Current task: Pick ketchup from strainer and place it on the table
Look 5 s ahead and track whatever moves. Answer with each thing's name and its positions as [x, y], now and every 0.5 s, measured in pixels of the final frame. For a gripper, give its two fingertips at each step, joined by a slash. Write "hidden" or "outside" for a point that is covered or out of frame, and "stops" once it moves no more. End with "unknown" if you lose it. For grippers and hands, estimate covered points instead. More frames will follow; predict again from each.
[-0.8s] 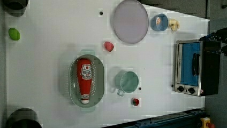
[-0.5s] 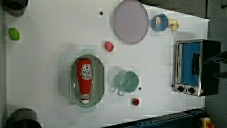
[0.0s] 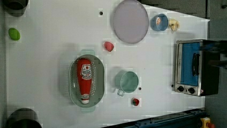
red ketchup bottle: [85, 79] [85, 79] [85, 79] [85, 79] [87, 78] [92, 77] [98, 76] [105, 73] [127, 61] [157, 47] [175, 48]
black robot gripper: [200, 48]/[208, 63] [124, 73]/[126, 75] [89, 92]/[96, 94] [84, 86]/[93, 87] [81, 81]/[92, 81] [86, 78]/[98, 79] [91, 75]/[103, 77] [98, 71]/[111, 74] [120, 59]/[132, 62] [152, 43]/[162, 46] [171, 44]/[181, 47]

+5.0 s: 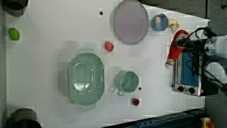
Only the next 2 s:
red ketchup bottle: [177, 48] [156, 66] [146, 68] stops
black robot gripper: [172, 44]/[182, 47] [153, 62]/[161, 63] [145, 62]/[153, 65] [161, 52]/[170, 59] [169, 46]/[179, 56]

